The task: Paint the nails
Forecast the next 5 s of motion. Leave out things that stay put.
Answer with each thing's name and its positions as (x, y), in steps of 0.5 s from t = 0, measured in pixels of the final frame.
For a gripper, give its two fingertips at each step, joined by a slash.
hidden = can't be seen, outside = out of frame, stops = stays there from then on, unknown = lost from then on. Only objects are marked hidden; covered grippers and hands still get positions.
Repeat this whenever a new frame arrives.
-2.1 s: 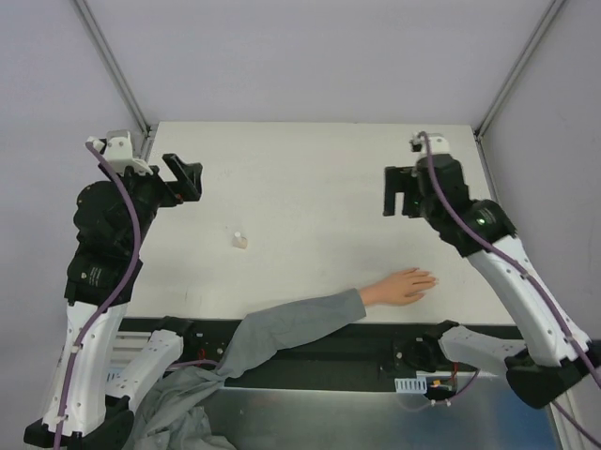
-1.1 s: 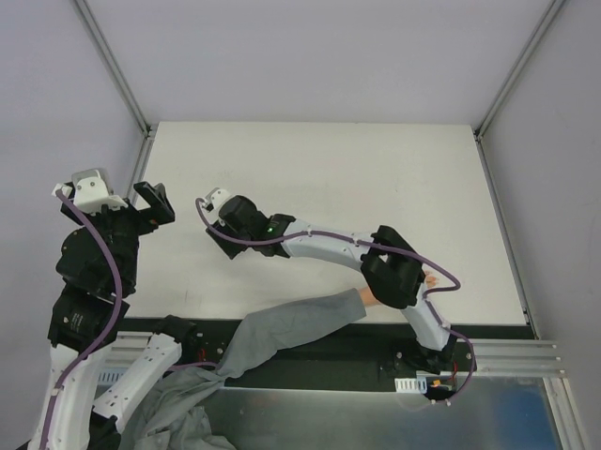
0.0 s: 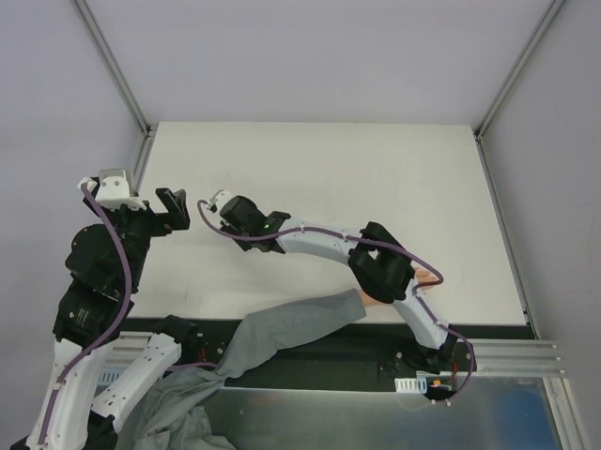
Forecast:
pale nail polish bottle: hidden (350, 231) (349, 256) (329, 257) (314, 256) (312, 255) (311, 254) (302, 239) (293, 226) (296, 236) (303, 260)
robot's left gripper: (136, 192)/(183, 191) (230, 187)/(260, 202) (321, 229)/(316, 249) (320, 250)/(314, 270) (319, 255)/(316, 269) (318, 257)/(316, 267) (318, 258)/(317, 264) (310, 233)/(312, 239) (302, 226)/(306, 232) (301, 227)/(304, 234) (312, 260)/(312, 267)
robot's right gripper: (242, 237)/(244, 235) (341, 222)/(344, 220) (357, 251)/(360, 249) (333, 248)/(336, 246) (319, 247)/(322, 245) (317, 248)/(319, 245) (314, 248)/(317, 246) (304, 231)/(328, 225) (297, 213)/(310, 211) (297, 213)/(301, 212) (301, 249)/(303, 245)

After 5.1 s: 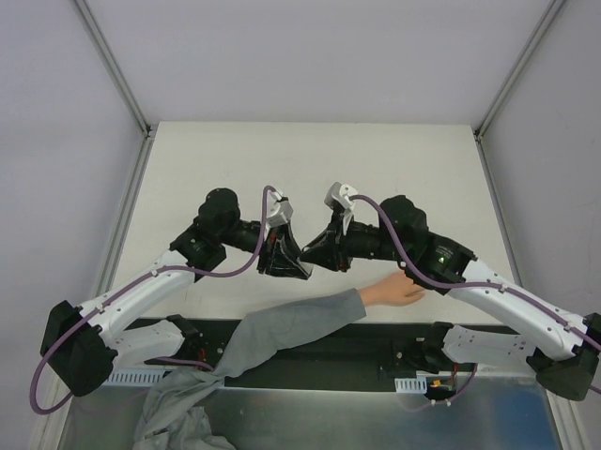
pale nail polish bottle: (304, 264) hidden hidden hidden (300, 253) (295, 243) (283, 225) (286, 232) (290, 241) (287, 236) hidden
white nail polish cap with brush: (306, 252) hidden hidden hidden (306, 242) hidden hidden hidden hidden (293, 226) hidden
robot's left gripper: (313, 268)/(311, 274) (310, 258)/(309, 265) (301, 234)/(303, 241) (300, 237)/(302, 244) (305, 264)/(303, 270) (301, 237)/(302, 244) (291, 223)/(294, 229) (291, 229)/(294, 236) (302, 257)/(299, 263) (294, 235)/(295, 242) (286, 221)/(289, 228)
robot's right gripper: (300, 256)/(302, 252) (293, 252)/(308, 236) (280, 220)/(300, 215) (295, 222)/(297, 221) (302, 253)/(302, 249) (307, 223)/(330, 217) (284, 208)/(300, 207) (292, 213)/(295, 213) (294, 246)/(295, 243) (287, 239)/(308, 221) (276, 211)/(295, 208)

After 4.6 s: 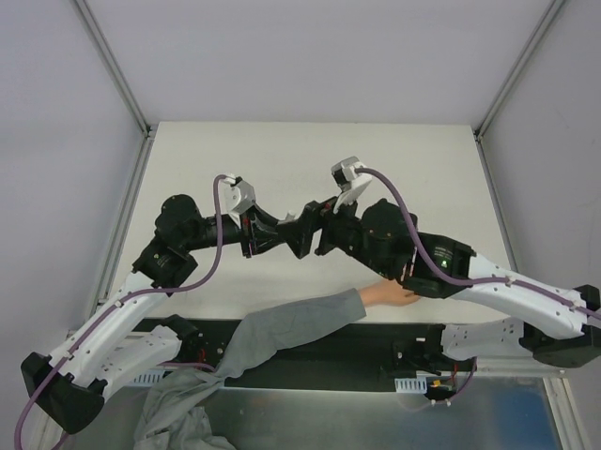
pale nail polish bottle: (285, 228) hidden (293, 240) (292, 245) (286, 240) hidden (294, 254) (293, 263) (288, 240) (279, 231) (287, 244)
white nail polish cap with brush: (290, 218) hidden (297, 226) (297, 232) hidden hidden hidden (296, 252) (296, 228) hidden (293, 232)
robot's left gripper: (291, 227)/(293, 234) (286, 222)/(289, 228) (287, 224)/(290, 230) (301, 256)/(299, 263) (294, 238)/(294, 246) (289, 229)/(291, 236) (292, 236)/(294, 243) (299, 268)/(295, 275) (295, 240)/(296, 248) (287, 229)/(290, 235) (296, 250)/(296, 257)
robot's right gripper: (278, 225)/(304, 212) (276, 210)/(292, 207) (285, 209)/(287, 208) (289, 245)/(290, 241) (282, 243)/(305, 224) (273, 213)/(295, 206) (289, 218)/(291, 217) (291, 255)/(292, 251) (292, 233)/(315, 219) (282, 218)/(295, 216) (288, 239)/(290, 237)

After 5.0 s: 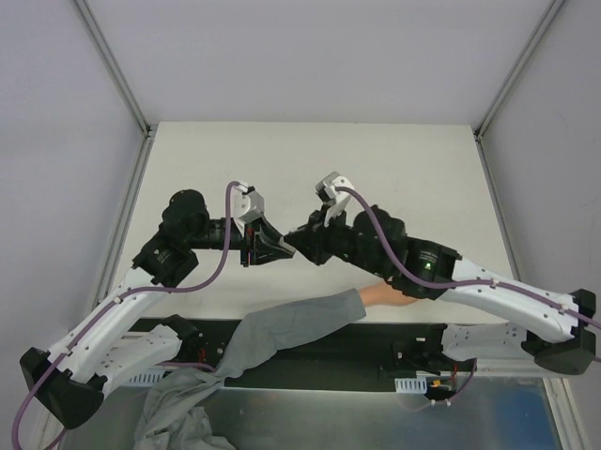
pale nail polish bottle: (287, 244) (290, 255) (292, 252) (291, 252) (286, 278) (286, 244) (284, 236) (284, 243) (290, 268) (290, 254) (290, 247)
white nail polish cap with brush: (293, 232) (294, 245) hidden hidden (293, 271) (293, 234) hidden hidden (292, 256) hidden hidden
robot's left gripper: (294, 246)/(295, 253) (298, 264)/(296, 271) (299, 252)/(298, 260) (298, 252)/(297, 260) (295, 284)/(291, 291) (296, 243)/(297, 250) (287, 230)/(290, 237) (292, 246)/(293, 253) (297, 271)/(294, 279) (298, 252)/(298, 259) (296, 246)/(297, 253)
robot's right gripper: (287, 235)/(290, 233) (287, 260)/(297, 239) (289, 238)/(311, 221) (286, 237)/(290, 234) (282, 282)/(282, 261) (289, 238)/(314, 225) (282, 217)/(301, 214) (288, 230)/(292, 228) (285, 264)/(292, 245) (295, 230)/(322, 216) (288, 233)/(306, 225)

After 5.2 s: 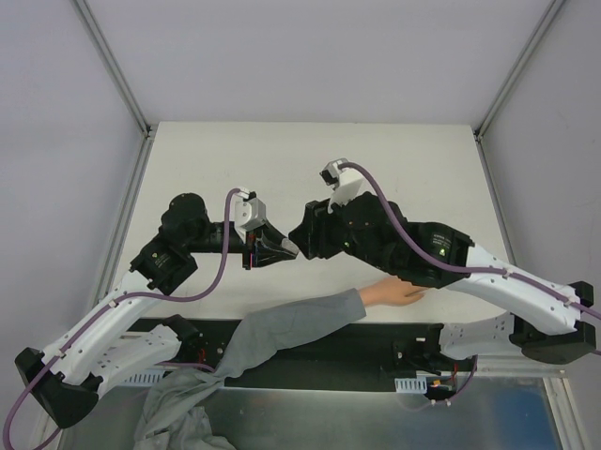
pale nail polish bottle: (290, 247) (290, 247) (290, 247) (291, 247) (292, 247) (292, 246) (292, 246) (292, 246) (293, 245) (297, 244) (307, 247)
white nail polish cap with brush: hidden hidden hidden hidden hidden hidden (297, 231) (298, 230) (305, 226) (363, 231) (425, 264)
robot's left gripper: (296, 246)/(297, 254) (296, 246)/(296, 254) (296, 246)/(296, 254) (296, 247)/(297, 254) (297, 247)/(297, 254) (298, 246)/(298, 254) (298, 246)/(298, 254) (298, 246)/(298, 254) (298, 246)/(299, 254) (299, 238)/(301, 245) (312, 248)/(313, 255)
robot's right gripper: (291, 233)/(307, 226) (290, 235)/(301, 229) (292, 233)/(295, 231) (294, 232)/(296, 230) (295, 229)/(298, 227) (296, 227)/(299, 226) (297, 226)/(299, 224) (297, 225)/(300, 223) (304, 221)/(307, 219) (386, 217)/(389, 217) (448, 267)/(451, 269)

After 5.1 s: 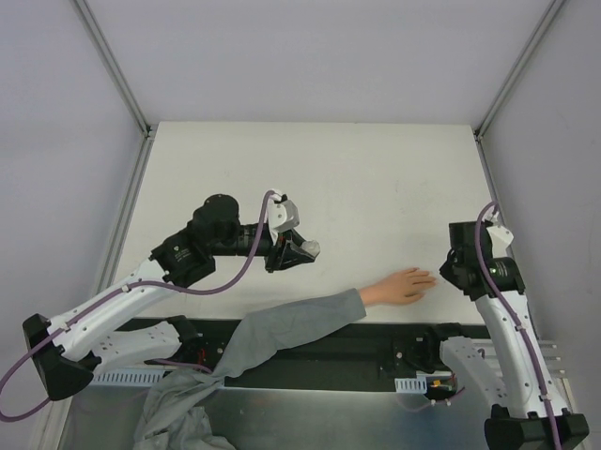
pale nail polish bottle: (310, 248) (320, 243) (328, 223) (332, 196) (335, 169) (334, 166) (330, 163) (330, 162) stops
robot's left gripper: (313, 250)/(315, 257) (322, 248)/(324, 256) (337, 221)/(339, 228) (330, 169)/(333, 175) (340, 170)/(342, 175) (339, 170)/(341, 175) (335, 167)/(337, 171) (334, 166)/(336, 171) stops

